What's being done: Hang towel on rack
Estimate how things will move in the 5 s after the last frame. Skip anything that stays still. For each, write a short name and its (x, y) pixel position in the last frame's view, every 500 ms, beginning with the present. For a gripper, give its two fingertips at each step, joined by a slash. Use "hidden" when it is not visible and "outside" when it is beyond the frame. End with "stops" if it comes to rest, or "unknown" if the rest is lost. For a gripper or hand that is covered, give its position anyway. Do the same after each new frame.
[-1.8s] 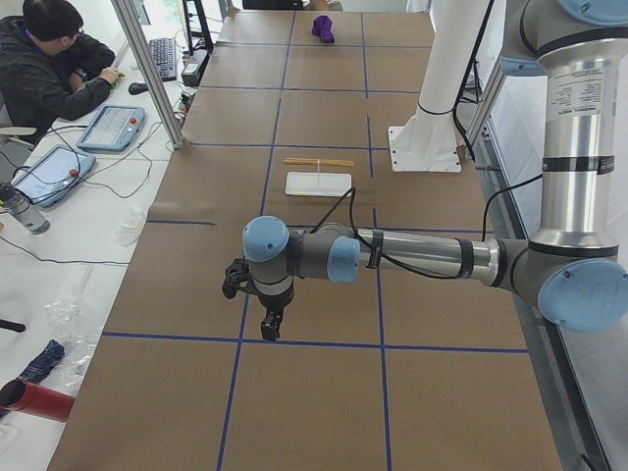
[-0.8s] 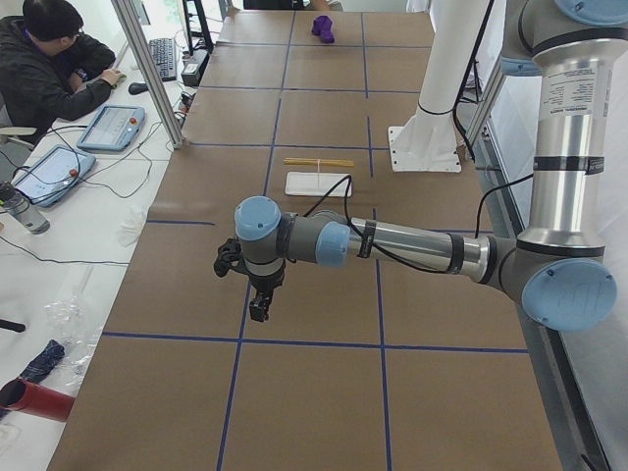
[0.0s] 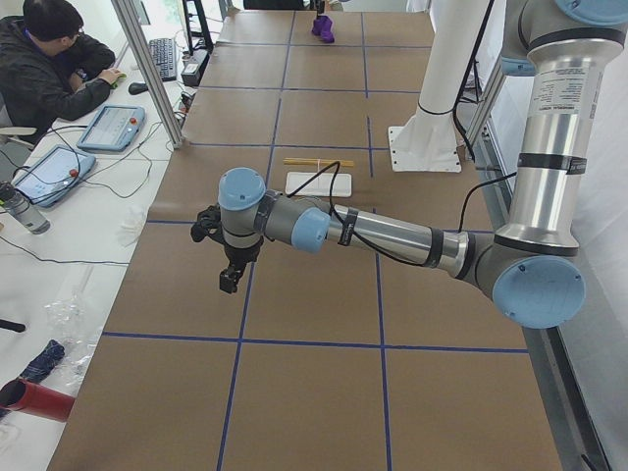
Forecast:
purple towel: (323, 28) (323, 28) (323, 28) (313, 37) (300, 48) (287, 60) (290, 76) (296, 86) stops
robot's left gripper: (233, 289)/(252, 261) (231, 288)/(250, 260) (231, 287)/(249, 259) (229, 280)/(248, 254) (219, 264)/(240, 239) (222, 220)/(238, 196) (247, 168)/(250, 142) (280, 133)/(272, 110) (297, 122)/(286, 101) (300, 117)/(286, 97) (299, 115)/(284, 95)
robot's right gripper: (319, 19)/(313, 9) (325, 22)/(320, 15) (322, 20)/(321, 20) (306, 18)/(306, 18) (284, 20)/(284, 20) (280, 38)/(280, 38) (289, 59)/(289, 59) (297, 73)/(297, 73) (298, 69)/(298, 69) (298, 64)/(298, 63) (298, 60)/(298, 60)

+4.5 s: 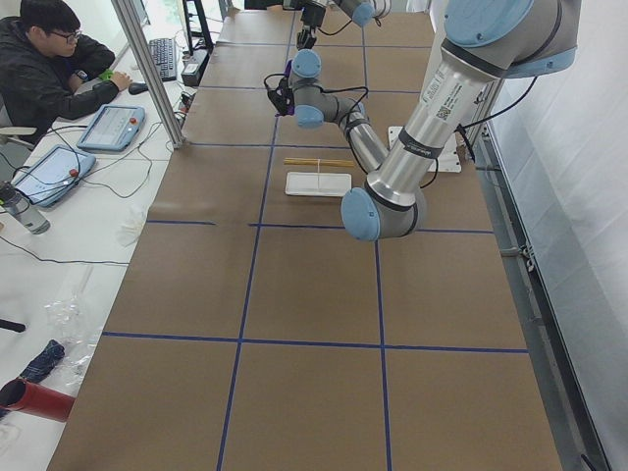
purple towel: (293, 85) (292, 84) (292, 82) (291, 81) (296, 107) (303, 136) (306, 153) (306, 163) (307, 166) stops
robot's left gripper: (300, 116)/(286, 97) (299, 115)/(284, 95) (297, 114)/(285, 98) (294, 106)/(293, 106) (294, 108)/(293, 107) (296, 115)/(296, 114) (301, 141)/(301, 141) (308, 174)/(308, 173) (307, 190)/(307, 189) (302, 206)/(303, 185) (265, 248)/(280, 225)
robot's right gripper: (298, 63)/(298, 63) (298, 60)/(298, 60) (298, 59)/(298, 59) (296, 58)/(296, 58) (301, 64)/(299, 64) (306, 69)/(302, 63) (301, 63)/(298, 51) (296, 46)/(290, 34) (295, 34)/(288, 23) (295, 28)/(288, 18) (300, 13)/(294, 4)

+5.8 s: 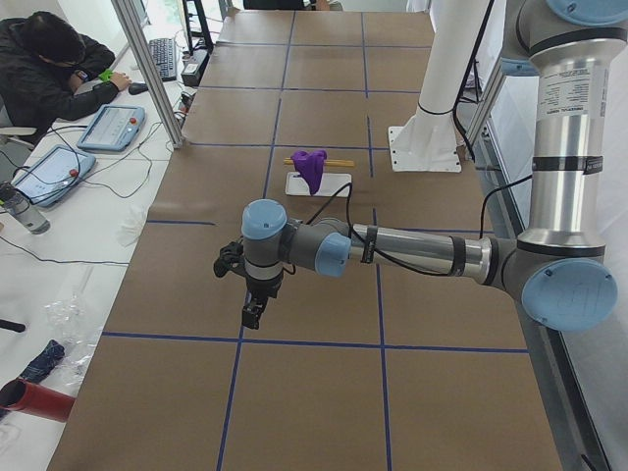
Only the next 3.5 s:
robot's left gripper: (254, 324)/(272, 296) (279, 329)/(288, 296) (273, 331)/(281, 297) (264, 334)/(274, 300) stops

